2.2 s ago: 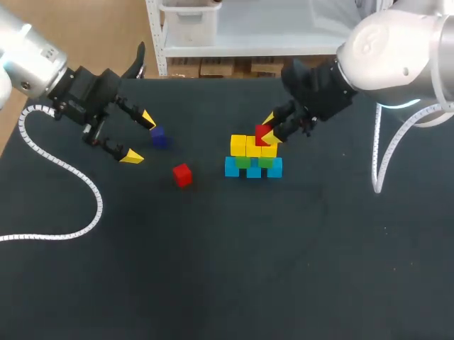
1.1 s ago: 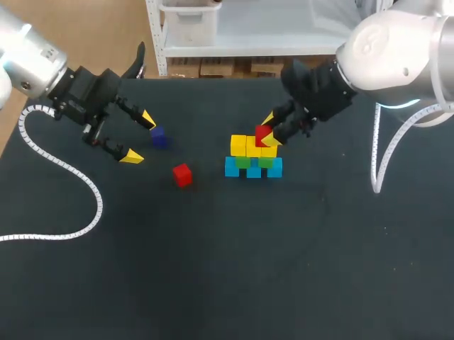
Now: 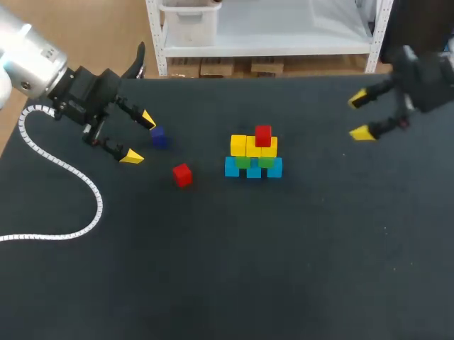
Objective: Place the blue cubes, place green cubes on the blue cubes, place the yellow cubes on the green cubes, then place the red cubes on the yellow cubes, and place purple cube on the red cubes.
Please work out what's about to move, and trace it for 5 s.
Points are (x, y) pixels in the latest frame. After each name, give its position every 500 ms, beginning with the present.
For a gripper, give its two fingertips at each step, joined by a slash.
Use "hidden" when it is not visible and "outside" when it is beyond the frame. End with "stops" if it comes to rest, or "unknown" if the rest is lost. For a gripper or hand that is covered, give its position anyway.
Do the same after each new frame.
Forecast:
red cube: (182, 175) (182, 175) (182, 175) (182, 175) (182, 175) (182, 175) (182, 175) (182, 172) (180, 164) (188, 137) (201, 122)
robot's left gripper: (152, 128)/(141, 159) (152, 128)/(141, 159) (162, 137)/(145, 170) (195, 148)/(166, 176) (195, 158)/(157, 176) (200, 168)/(163, 185) (195, 172)/(171, 182) (193, 173)/(178, 180) (189, 164)/(178, 171) (187, 135)/(179, 144) (211, 110)/(210, 119)
robot's right gripper: (353, 135)/(352, 106) (402, 150)/(396, 119) (410, 151)/(402, 121) stops

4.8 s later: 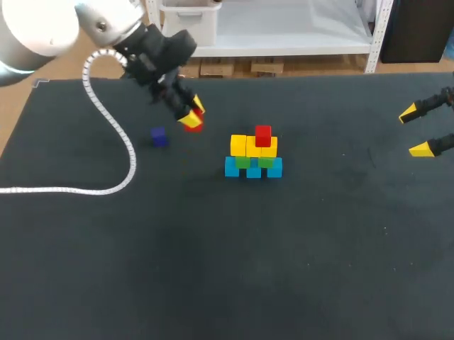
red cube: (193, 120) (212, 124) (231, 127) (243, 130) (244, 131) stops
robot's left gripper: (198, 115)/(195, 124) (226, 114)/(226, 125) (242, 122)/(241, 133) (250, 123)/(249, 134) (249, 124)/(248, 134) (251, 126)/(249, 136) (252, 126)/(250, 136) (252, 127)/(250, 137) (253, 120)/(249, 142) (223, 112)/(210, 142) (165, 101)/(155, 128)

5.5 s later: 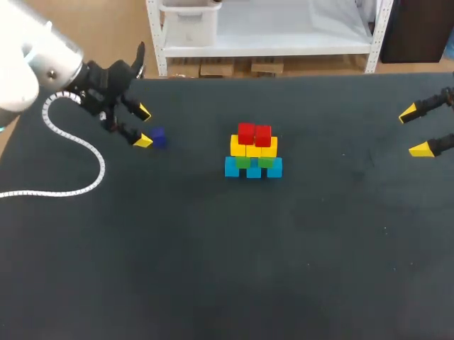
purple cube: (159, 137) (159, 137) (159, 137) (159, 137) (162, 133) (176, 119) (203, 111) (238, 116) (253, 120) (256, 122) (256, 122)
robot's left gripper: (148, 118)/(149, 142) (146, 120)/(153, 147) (149, 122)/(157, 148) (153, 125)/(157, 142) (156, 130)/(157, 139) (172, 113)/(172, 123) (201, 104)/(200, 114) (236, 106)/(235, 117) (252, 114)/(251, 125) stops

